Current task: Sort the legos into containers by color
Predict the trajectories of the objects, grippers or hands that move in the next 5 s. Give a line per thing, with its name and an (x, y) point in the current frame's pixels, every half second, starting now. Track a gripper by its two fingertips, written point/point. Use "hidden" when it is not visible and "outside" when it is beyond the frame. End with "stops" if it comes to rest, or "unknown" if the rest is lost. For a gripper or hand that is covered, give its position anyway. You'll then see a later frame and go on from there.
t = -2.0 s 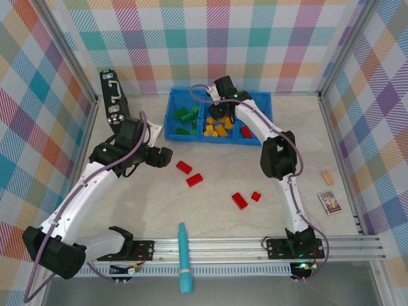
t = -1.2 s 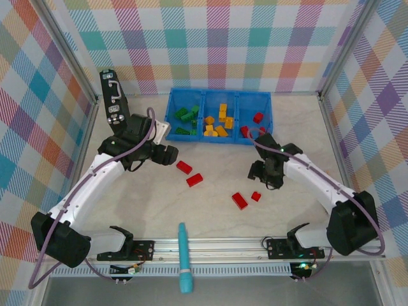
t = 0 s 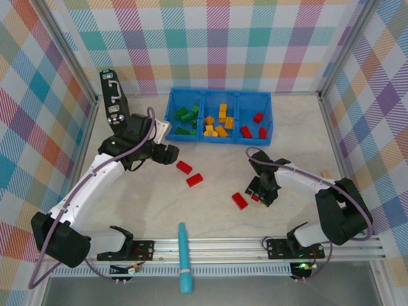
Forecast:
small red lego brick: (256, 196) hidden hidden hidden hidden hidden (260, 124) (260, 124) hidden (260, 124) (260, 124)
robot's left gripper: (156, 145)/(174, 152) (155, 146)/(173, 153) (152, 146)/(171, 153) (148, 145)/(168, 153) (147, 142)/(167, 150) stops
robot's right gripper: (250, 195)/(261, 202) (253, 187)/(260, 190) (248, 132)/(255, 132) (249, 122)/(255, 122) (247, 124)/(260, 124) (232, 174)/(249, 170) (236, 204)/(254, 198) (239, 204)/(246, 202) (252, 145)/(259, 145) (246, 117)/(252, 115) (247, 102)/(254, 100)

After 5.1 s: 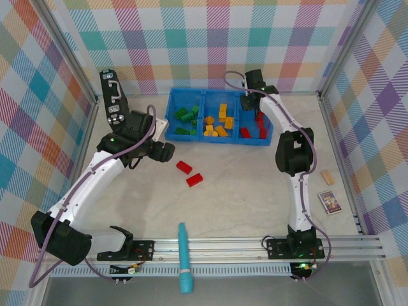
long red lego brick: (194, 180) (194, 180) (194, 180) (194, 180) (194, 180) (195, 183) (206, 174) hidden hidden hidden (253, 131)
robot's left gripper: (149, 141)/(169, 149) (150, 138)/(169, 146) (148, 138)/(168, 147) (138, 143)/(160, 152) (133, 147)/(155, 156) (132, 148)/(155, 157) (133, 147)/(156, 157) (135, 147)/(158, 156) stops
robot's right gripper: (246, 104)/(254, 102) (244, 107)/(254, 105) (238, 116)/(251, 117) (196, 162)/(202, 147) (192, 192)/(187, 172) (197, 194)/(191, 178) (197, 189)/(196, 185) (235, 134)/(237, 129) (247, 127)/(250, 123) (250, 130)/(254, 126) (249, 124)/(257, 116)

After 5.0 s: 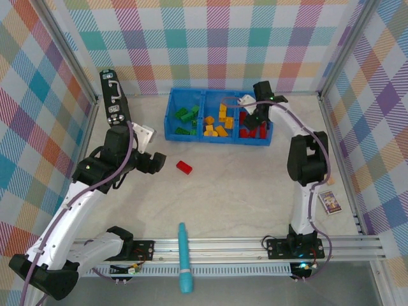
long red lego brick: (184, 167) (184, 167) (184, 167) (184, 167) hidden hidden (216, 163) hidden hidden hidden (249, 117)
robot's right gripper: (249, 124)/(257, 116) (207, 145)/(213, 133) (183, 167)/(191, 155) (179, 169)/(190, 156) (182, 170)/(187, 163) (192, 168)/(196, 163) (215, 157)/(219, 154) (228, 122)/(233, 119) (246, 110)/(251, 107) (249, 108)/(254, 106) (245, 111)/(256, 107)

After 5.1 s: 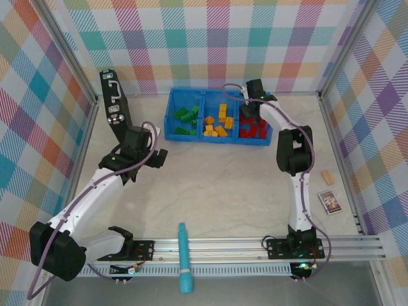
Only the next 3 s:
robot's left gripper: (138, 143)/(160, 151) (125, 152)/(149, 152) (127, 157)/(149, 155) (127, 150)/(149, 148) stops
robot's right gripper: (245, 112)/(256, 108) (241, 106)/(261, 98) (249, 123)/(271, 116) (255, 153)/(276, 146) (270, 151)/(291, 149) (265, 148)/(285, 146) (266, 148)/(286, 146)

